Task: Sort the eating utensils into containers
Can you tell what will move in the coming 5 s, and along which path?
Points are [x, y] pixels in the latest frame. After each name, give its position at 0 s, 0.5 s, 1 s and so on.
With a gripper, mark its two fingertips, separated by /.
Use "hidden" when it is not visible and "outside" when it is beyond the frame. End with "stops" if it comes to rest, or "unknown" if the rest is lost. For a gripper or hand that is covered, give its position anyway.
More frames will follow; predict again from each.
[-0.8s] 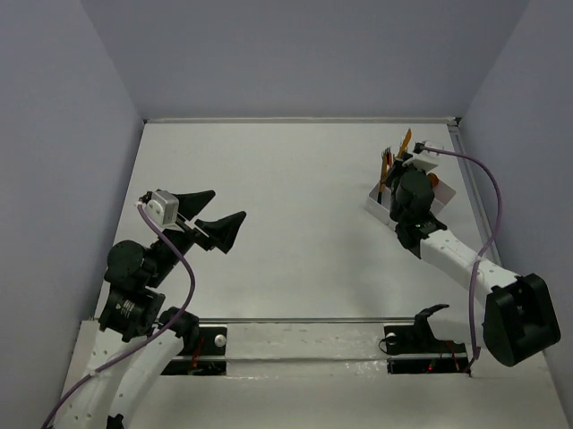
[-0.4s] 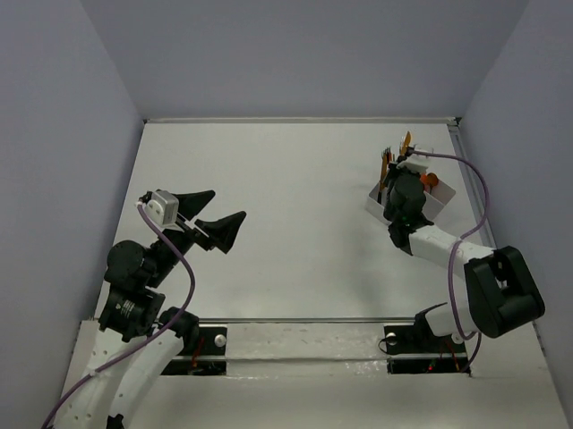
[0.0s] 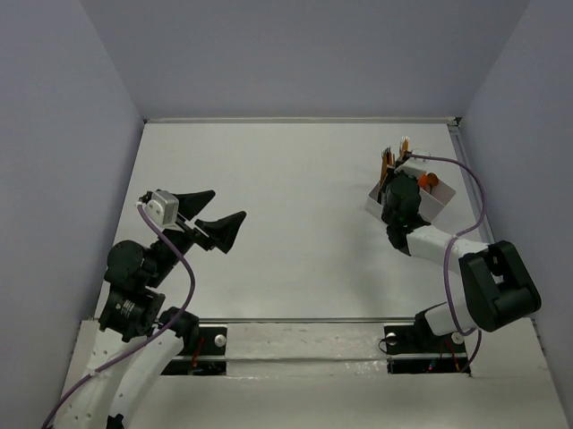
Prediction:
orange plastic knife: [395, 168] [389, 183] [343, 246] [323, 272] [322, 271] [319, 264] [317, 261] [316, 260] [317, 261] [321, 259] [367, 187]
right gripper: [389, 173]/[396, 174] [386, 177]/[396, 178] [365, 192]/[376, 196] [340, 223]/[353, 226] [315, 264]/[329, 264] [313, 266]/[324, 264] [314, 261]/[321, 258] [313, 260]/[320, 258] [313, 262]/[320, 260] [317, 262]/[325, 259] [365, 190]/[371, 192]

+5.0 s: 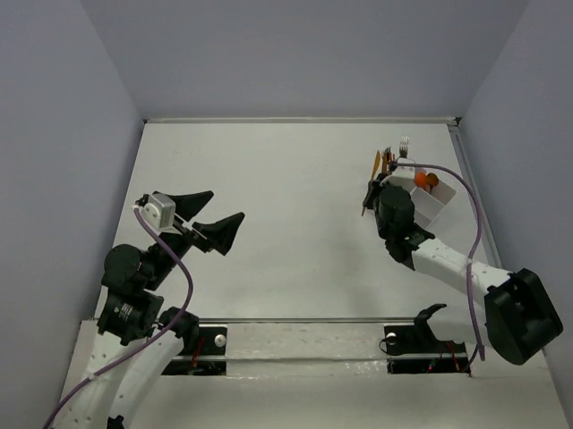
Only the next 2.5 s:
orange plastic knife: [371, 182] [393, 163] [391, 169] [387, 176] [388, 179] [372, 197]
right gripper: [368, 185]/[374, 187] [387, 173]/[393, 175] [385, 176]/[392, 178] [382, 180]/[389, 181] [383, 181]/[392, 182] [381, 182]/[396, 184]

